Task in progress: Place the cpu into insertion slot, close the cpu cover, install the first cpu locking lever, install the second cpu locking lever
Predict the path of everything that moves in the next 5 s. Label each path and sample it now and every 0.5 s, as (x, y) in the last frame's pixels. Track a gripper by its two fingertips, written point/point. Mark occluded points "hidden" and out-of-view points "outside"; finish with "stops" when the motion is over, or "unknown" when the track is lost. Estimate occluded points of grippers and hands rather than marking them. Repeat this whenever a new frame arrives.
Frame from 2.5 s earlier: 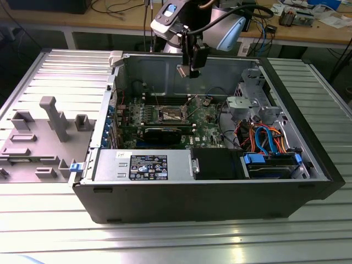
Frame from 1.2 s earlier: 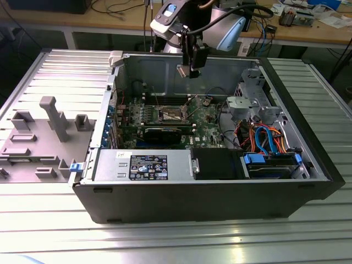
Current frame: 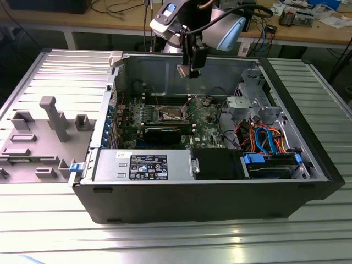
silver square CPU: (188, 70) (188, 70) (188, 71) (188, 72) (187, 74) (186, 77) (185, 81) (184, 83) (184, 84) stops
gripper: (192, 78)/(187, 68) (192, 78)/(187, 68) (192, 78)/(188, 68) (190, 79)/(187, 69) (189, 82)/(186, 71) (187, 84)/(186, 74) (186, 88)/(185, 78) (186, 90)/(184, 80) (185, 92)/(184, 81) stops

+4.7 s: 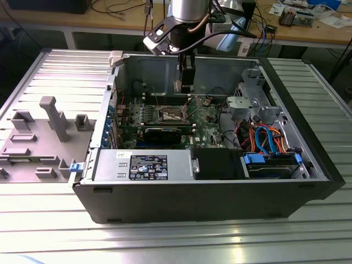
silver square CPU: (184, 86) (184, 86) (184, 87) (183, 88) (182, 89) (180, 92) (179, 94) (178, 96) (177, 98) (177, 100) (177, 101)
gripper: (185, 93)/(184, 83) (185, 93)/(184, 83) (185, 93)/(184, 83) (185, 94)/(183, 83) (183, 95)/(182, 85) (181, 98)/(180, 88) (181, 100)/(179, 90) (179, 102)/(178, 91) (178, 103)/(177, 93) (178, 106)/(177, 96) (178, 107)/(177, 97)

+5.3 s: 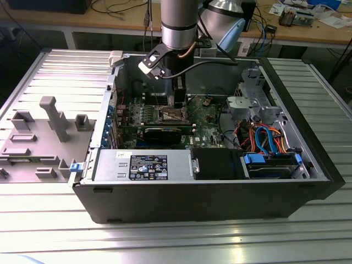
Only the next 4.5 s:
silver square CPU: (177, 101) (176, 101) (176, 102) (176, 103) (174, 106) (174, 107) (173, 108) (172, 109) stops
gripper: (178, 107)/(177, 97) (178, 108)/(177, 97) (178, 108)/(177, 98) (177, 109)/(176, 99) (176, 111)/(175, 101) (175, 113)/(174, 103) (174, 115)/(173, 105) stops

